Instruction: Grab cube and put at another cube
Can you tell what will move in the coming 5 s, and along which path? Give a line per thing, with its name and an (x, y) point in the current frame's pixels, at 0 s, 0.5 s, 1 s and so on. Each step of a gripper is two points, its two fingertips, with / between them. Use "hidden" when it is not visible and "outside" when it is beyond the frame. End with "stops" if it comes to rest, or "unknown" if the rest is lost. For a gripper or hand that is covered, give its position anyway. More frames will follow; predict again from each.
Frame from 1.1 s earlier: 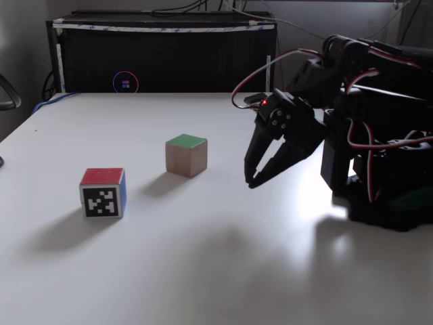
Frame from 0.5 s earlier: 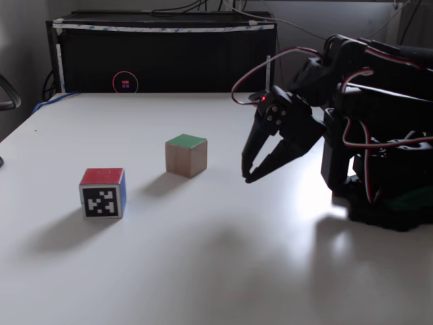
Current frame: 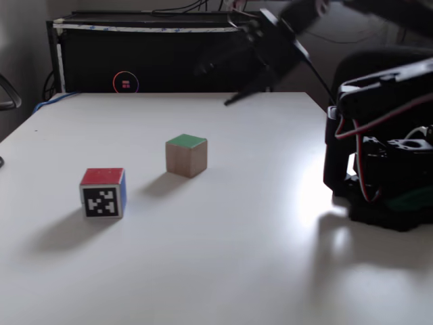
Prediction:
wooden cube with green top: (186, 156) (186, 156) (186, 156) (186, 156) (185, 155) (184, 154) (176, 129) (155, 112) (128, 131) (110, 145) (102, 147)
gripper: (222, 105)/(196, 78) (214, 117)/(174, 98) (212, 133)/(172, 119) (205, 145)/(166, 131) (202, 160)/(165, 149) (196, 161)/(174, 153) (192, 141)/(167, 132) (177, 117)/(147, 103) (147, 146)/(118, 135) (127, 149)/(98, 139) (123, 155)/(95, 146)

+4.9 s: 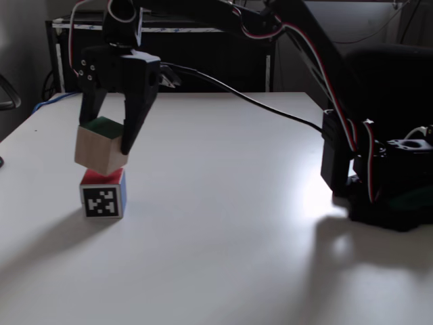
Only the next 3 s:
wooden cube with green top: (102, 146) (104, 150) (101, 158) (104, 159) stops
gripper: (123, 155)/(95, 145) (124, 159)/(96, 150) (123, 160)/(85, 147) (191, 79)/(130, 51) (234, 124)/(218, 103) (249, 185)/(249, 185) (250, 187)/(250, 187)

